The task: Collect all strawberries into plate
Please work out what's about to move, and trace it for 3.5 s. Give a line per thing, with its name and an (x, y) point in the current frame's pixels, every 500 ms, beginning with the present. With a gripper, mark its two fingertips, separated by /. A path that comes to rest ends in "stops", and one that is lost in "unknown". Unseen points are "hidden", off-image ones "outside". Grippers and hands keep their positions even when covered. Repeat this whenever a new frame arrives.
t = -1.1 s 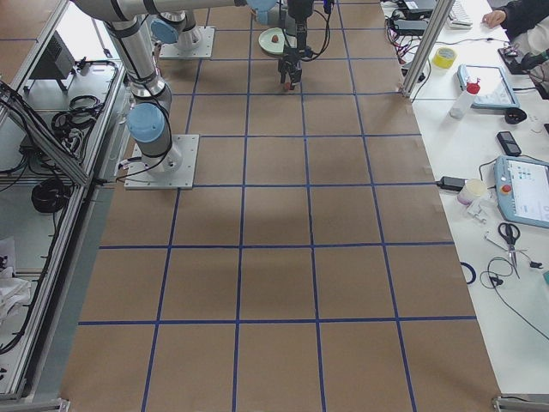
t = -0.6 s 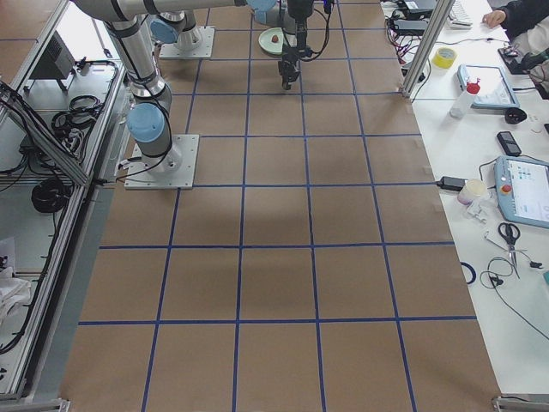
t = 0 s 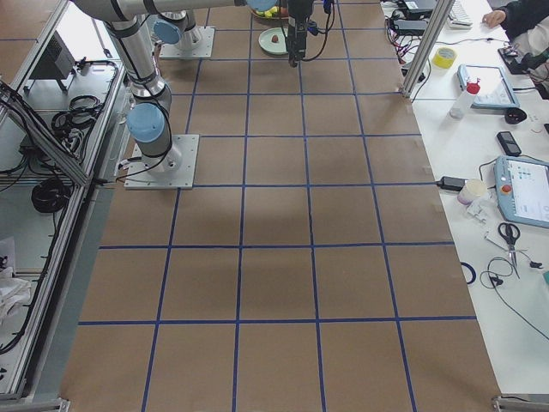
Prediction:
red strawberry: (293, 63) (292, 52) (290, 41) stops
robot's left gripper: (290, 68)/(293, 72) (286, 40)/(289, 44) (280, 32)/(282, 36) (281, 23)/(289, 33) (305, 3)/(313, 12) outside outside outside

